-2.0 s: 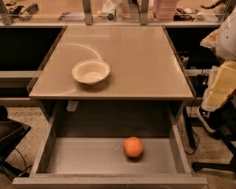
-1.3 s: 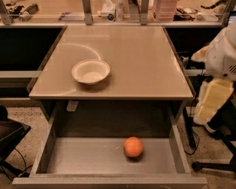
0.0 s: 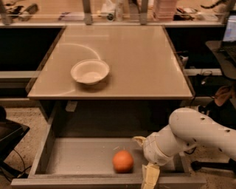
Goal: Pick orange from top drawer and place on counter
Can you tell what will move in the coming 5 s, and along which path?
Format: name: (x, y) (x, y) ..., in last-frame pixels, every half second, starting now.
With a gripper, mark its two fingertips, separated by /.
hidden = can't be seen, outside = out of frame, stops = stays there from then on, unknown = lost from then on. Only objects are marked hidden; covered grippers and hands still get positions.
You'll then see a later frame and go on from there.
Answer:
orange: (123, 161) (111, 161) (100, 156) (98, 149) (103, 144) (105, 150) (103, 155) (105, 152) (103, 148) (106, 149) (103, 146)
robot gripper: (145, 188)/(133, 138) (146, 185)/(135, 134) (143, 174)/(137, 120) (142, 167)/(135, 114) (135, 162)/(128, 113) (126, 152)/(122, 105) (125, 155)/(122, 107) (114, 164)/(114, 116) (114, 163)/(115, 116) (109, 163)/(111, 117) (105, 164)/(107, 118)

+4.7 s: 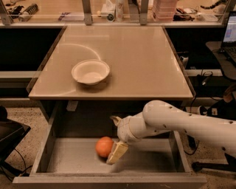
orange: (105, 147) (101, 146) (100, 144) (101, 142) (103, 143) (102, 145) (102, 147) (107, 134) (112, 106) (116, 96) (129, 76)
gray drawer: (112, 147) (112, 147) (112, 147) (112, 147) (112, 147) (112, 149) (112, 151) stops
robot gripper: (109, 163)/(111, 117) (104, 164)/(105, 119) (100, 159)/(101, 125) (98, 154)/(99, 130) (99, 155)/(100, 131) (98, 158)/(101, 132) (97, 162)/(102, 133) (100, 149)/(110, 119) (101, 120)/(120, 88) (105, 110)/(122, 79) (120, 87)/(133, 62)

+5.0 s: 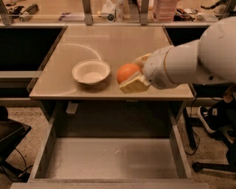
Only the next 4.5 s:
orange: (129, 76) (133, 66) (136, 58) (138, 51) (140, 44) (132, 56) (132, 56) (132, 57) (132, 63) (132, 67)
robot gripper: (120, 87)/(133, 62) (123, 78)/(137, 53) (126, 69)/(140, 46) (129, 61)/(142, 41) (131, 53)/(144, 35) (124, 63)/(135, 48) (124, 63)/(136, 48) (124, 64)/(137, 47) (122, 67)/(140, 46) (121, 69)/(142, 45)

